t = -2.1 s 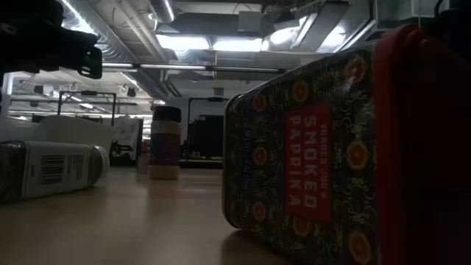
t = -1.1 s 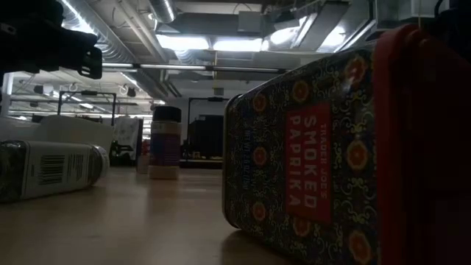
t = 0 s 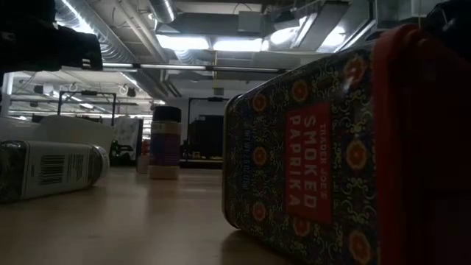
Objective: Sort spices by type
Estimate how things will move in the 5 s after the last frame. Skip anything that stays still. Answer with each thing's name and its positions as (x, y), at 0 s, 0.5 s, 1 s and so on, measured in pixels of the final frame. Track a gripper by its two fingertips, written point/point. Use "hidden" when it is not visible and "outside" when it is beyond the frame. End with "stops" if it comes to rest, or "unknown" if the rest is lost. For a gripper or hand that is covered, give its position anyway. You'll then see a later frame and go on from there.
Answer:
robot's left gripper: (93, 40)/(93, 40) (93, 38)/(93, 38) (101, 29)/(101, 29) (103, 30)/(103, 30) (103, 31)/(103, 31) (103, 39)/(103, 39) (106, 41)/(106, 41) stops
robot's right gripper: (375, 45)/(373, 48) (375, 40)/(380, 52) (376, 45)/(386, 57) (375, 67)/(389, 76) (372, 119)/(390, 124) (361, 137)/(378, 141) (352, 127)/(368, 132) (345, 121)/(360, 125) (347, 122)/(361, 126) (348, 122)/(363, 125) (363, 129)/(379, 130)

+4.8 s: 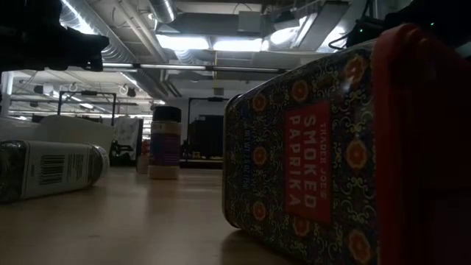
robot's right gripper: (357, 126)/(372, 127) (359, 130)/(382, 131) (361, 147)/(387, 149) (361, 149)/(386, 151) (361, 148)/(384, 150) (358, 144)/(372, 146) (343, 101)/(356, 103) (313, 89)/(326, 92) (293, 129)/(306, 129) (292, 135)/(307, 135) (290, 130)/(304, 130)

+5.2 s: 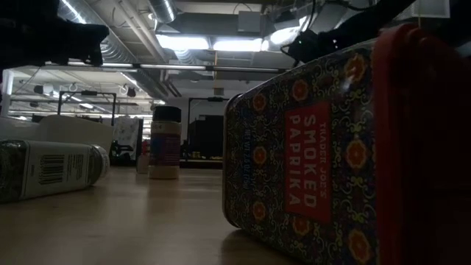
spice bottle with black cap and purple label: (165, 142) (165, 142) (165, 142) (165, 142) (165, 142) (165, 142) (165, 142) (165, 142) (170, 137) (204, 100) (255, 74)
robot's left gripper: (106, 31)/(106, 31) (114, 14)/(114, 14) (136, 20)/(132, 8) (180, 43)/(183, 31) (181, 72)/(184, 58) (174, 96)/(170, 84) (173, 115)/(168, 106) (171, 127)/(166, 120) (171, 126)/(167, 121) (207, 80)/(204, 72) (254, 65)/(255, 62)
robot's right gripper: (288, 123)/(303, 123) (287, 106)/(301, 107) (286, 103)/(300, 104) (287, 105)/(301, 104) (291, 107)/(303, 105) (293, 106)/(305, 105) (294, 107)/(306, 105) (295, 107)/(306, 105) (307, 88)/(318, 87) (329, 72)/(340, 74) (330, 64)/(340, 72)

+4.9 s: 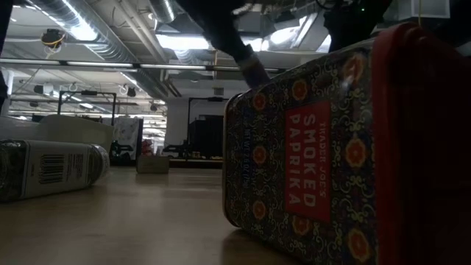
robot's left gripper: (249, 61)/(249, 57) (267, 113)/(268, 112) (263, 123)/(262, 123) (266, 132)/(266, 131) (272, 131)/(273, 130) (268, 115)/(268, 113) (245, 73)/(249, 66) (251, 70)/(256, 57) (258, 59)/(260, 42) (260, 46)/(260, 25) (261, 37)/(258, 12)
robot's right gripper: (331, 65)/(341, 73) (334, 65)/(343, 74) (334, 65)/(343, 74) (336, 65)/(345, 75) (336, 65)/(345, 75) (358, 68)/(364, 79) (400, 45)/(396, 63) (456, 33)/(447, 51) outside outside outside

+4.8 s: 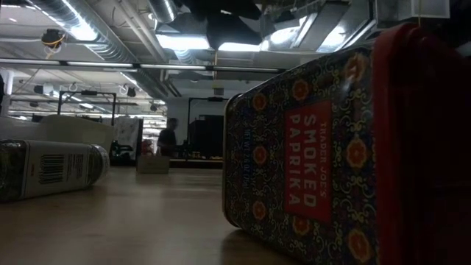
robot's left gripper: (261, 40)/(259, 16) (261, 36)/(259, 12) (260, 38)/(259, 14) (260, 38)/(259, 14) (260, 38)/(259, 14) (260, 38)/(259, 14) (260, 38)/(259, 14) (259, 39)/(260, 12) (258, 34)/(260, 7) (263, 28)/(264, 0) (262, 29)/(264, 1)
robot's right gripper: outside outside outside outside outside outside outside outside outside (401, 34)/(402, 49) (335, 79)/(339, 86)

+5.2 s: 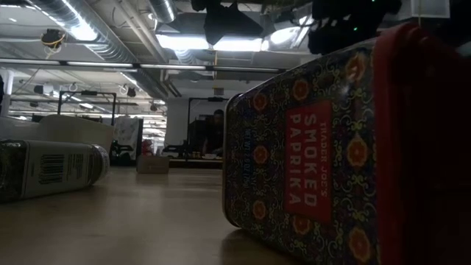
robot's left gripper: (262, 29)/(264, 2) (262, 29)/(262, 3) (262, 30)/(262, 3) (261, 32)/(263, 6) (254, 34)/(258, 10) (204, 37)/(203, 14) (173, 84)/(180, 82) (160, 113)/(162, 114) (160, 135)/(160, 135) (158, 147)/(158, 147) (158, 154)/(158, 154)
robot's right gripper: (324, 92)/(328, 99) (323, 116)/(327, 120) (323, 132)/(327, 134) (324, 131)/(329, 134) (318, 107)/(323, 112) (315, 77)/(321, 84) (315, 53)/(318, 66) (338, 15)/(338, 35) outside/(371, 3) outside outside

